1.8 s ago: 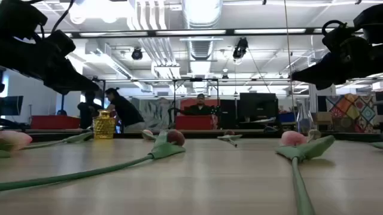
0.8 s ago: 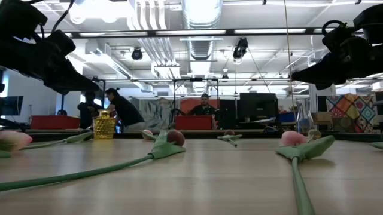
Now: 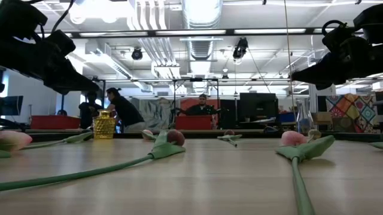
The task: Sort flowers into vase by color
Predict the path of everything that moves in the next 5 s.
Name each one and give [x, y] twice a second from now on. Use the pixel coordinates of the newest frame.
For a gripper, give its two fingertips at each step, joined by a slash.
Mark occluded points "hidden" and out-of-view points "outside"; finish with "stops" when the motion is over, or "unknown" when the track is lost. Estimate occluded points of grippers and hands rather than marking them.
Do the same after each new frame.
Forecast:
dark red tulip: [230, 138] [230, 138] [230, 138] [230, 138] [230, 138] [230, 138] [230, 138] [230, 138] [230, 138] [230, 135] [231, 115]
robot's left gripper: [97, 89]/[97, 89] [97, 89]/[97, 89] [97, 89]/[97, 89] [97, 89]/[97, 89] [99, 86]/[99, 86] [99, 85]/[99, 85] [103, 75]/[103, 75] [103, 78]/[103, 78] [103, 78]/[103, 78] stops
robot's right gripper: [292, 81]/[292, 81] [291, 78]/[291, 78] [286, 78]/[286, 78] [282, 94]/[282, 94] [293, 87]/[293, 87] [301, 96]/[301, 96] [254, 91]/[261, 95] [225, 109]/[234, 112] [225, 131]/[237, 132] [226, 137]/[231, 138] [226, 108]/[227, 108]

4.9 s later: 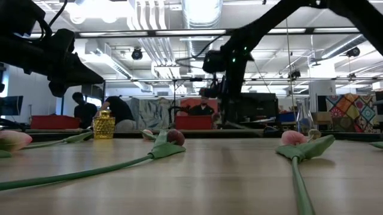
dark red tulip: [226, 123] [251, 85] [276, 46] [286, 36] [287, 45] [286, 60] [289, 71] [290, 75] stops
robot's left gripper: [102, 81]/[102, 81] [103, 78]/[103, 78] [104, 77]/[104, 77] [103, 78]/[103, 78] [103, 78]/[103, 78] [103, 78]/[103, 78] [103, 78]/[103, 78] [103, 78]/[103, 78] [104, 74]/[104, 74] [106, 64]/[106, 64] [96, 56]/[96, 56]
robot's right gripper: [225, 118]/[225, 118] [240, 59]/[240, 59] [274, 31]/[274, 31] [288, 33]/[288, 33] [284, 42]/[284, 42] [283, 55]/[283, 55] [285, 65]/[288, 64] [285, 70]/[292, 68] [289, 66]/[296, 64] [290, 50]/[296, 49] [286, 41]/[287, 41]

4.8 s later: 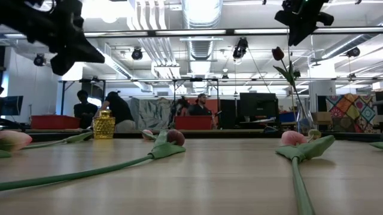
pink tulip: [8, 145] [8, 145] [8, 145] [15, 140] [46, 117] [77, 94] [100, 75] [112, 63] [120, 54] [117, 60] [113, 66]
robot's left gripper: [104, 61]/[104, 61] [85, 45]/[85, 45] outside outside outside [69, 88]/[70, 88] [140, 36]/[140, 36] [124, 32]/[124, 32] [119, 40]/[119, 40] [112, 40]/[112, 40] [111, 44]/[111, 44]
robot's right gripper: [291, 45]/[294, 45] [283, 29]/[283, 29] [279, 20]/[279, 21] [273, 23]/[273, 23] [272, 21]/[272, 21] [270, 19]/[270, 19] [265, 14]/[265, 14] [257, 5]/[257, 5] stops

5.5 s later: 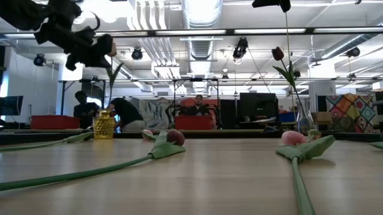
pink tulip: [111, 77] [112, 78] [121, 79] stops
dark red tulip: [379, 145] [379, 145] [379, 145] [379, 145] [379, 145] [379, 145] [379, 145] [379, 145] [379, 145] [379, 145] [352, 118]
robot's left gripper: [110, 67]/[110, 67] [105, 71]/[110, 69] [102, 65]/[107, 63] [110, 36]/[110, 34] [125, 35]/[125, 35] [125, 46]/[125, 46] [125, 52]/[125, 52] stops
robot's right gripper: [255, 6]/[255, 6] [255, 6]/[255, 6] [255, 6]/[255, 6] [259, 16]/[260, 16] [260, 36]/[260, 36] [273, 33]/[273, 34] [318, 41]/[318, 42] [382, 76]/outside outside outside [376, 138]/[377, 138]

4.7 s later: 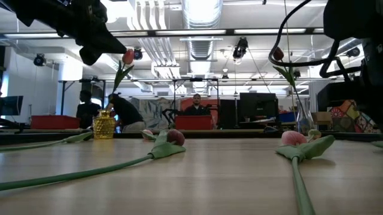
dark red tulip: [379, 145] [335, 100] [290, 56] [264, 20] [297, 23] [297, 40] [296, 54] [294, 63] [293, 71] [292, 77] [291, 78]
robot's left gripper: [125, 51]/[125, 51] [126, 52]/[126, 52] [127, 52]/[127, 52] [131, 46]/[131, 46] [130, 47]/[130, 47] [130, 47]/[130, 47] [130, 47]/[130, 47] [128, 45]/[128, 45] [129, 44]/[129, 44] [128, 46]/[128, 46] [129, 55]/[129, 55]
robot's right gripper: outside [317, 105]/[318, 105] [224, 54]/[225, 54] [265, 12]/[265, 12] [294, 17]/[294, 17] [294, 35]/[294, 35] [293, 48]/[294, 48] [295, 62]/[299, 61] [301, 63]/[311, 61] [306, 48]/[317, 47] [306, 41]/[308, 42]

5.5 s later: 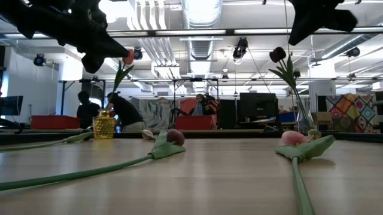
pink tulip: [302, 158] [302, 158] [300, 152] [293, 137] [287, 122] [199, 35] [176, 15] [172, 12] [170, 12] [170, 12] [147, 11]
robot's left gripper: [127, 54]/[127, 54] [123, 55]/[123, 55] [120, 60]/[120, 60] [118, 63]/[118, 63] [120, 44]/[120, 44] outside outside outside outside outside outside
robot's right gripper: [290, 43]/[290, 43] [294, 51]/[309, 56] [285, 93]/[320, 99] [274, 146]/[301, 150] [247, 95]/[247, 96] outside outside outside outside outside outside

